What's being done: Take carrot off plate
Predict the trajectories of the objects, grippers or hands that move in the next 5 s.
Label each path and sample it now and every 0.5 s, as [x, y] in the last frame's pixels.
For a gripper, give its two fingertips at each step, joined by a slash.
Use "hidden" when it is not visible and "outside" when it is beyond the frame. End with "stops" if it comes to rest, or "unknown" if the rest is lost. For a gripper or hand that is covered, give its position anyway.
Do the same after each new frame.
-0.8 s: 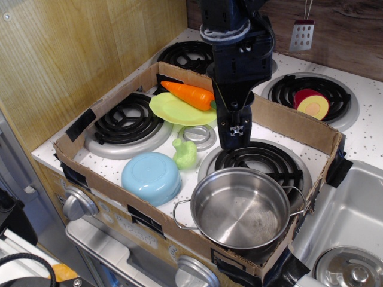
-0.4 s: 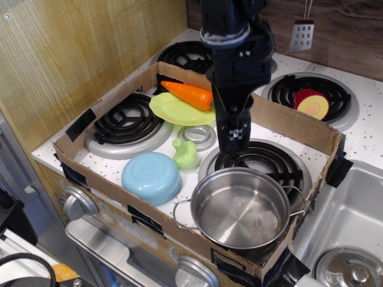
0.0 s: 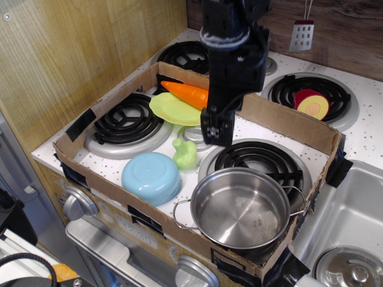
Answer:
orange toy carrot: [195, 97] [195, 97] [195, 97] [195, 97] [195, 97] [198, 98] [199, 97] [184, 87] [168, 77] [137, 87] [112, 113]
black robot gripper: [218, 144]/[234, 119] [219, 114]/[238, 92] [218, 113]/[237, 88] [210, 116]/[228, 90] [209, 125]/[227, 98] [217, 135]/[234, 110] [218, 131]/[236, 112] [213, 121]/[226, 105] [207, 111]/[216, 98] [186, 109]/[188, 99] [167, 117]/[163, 108]

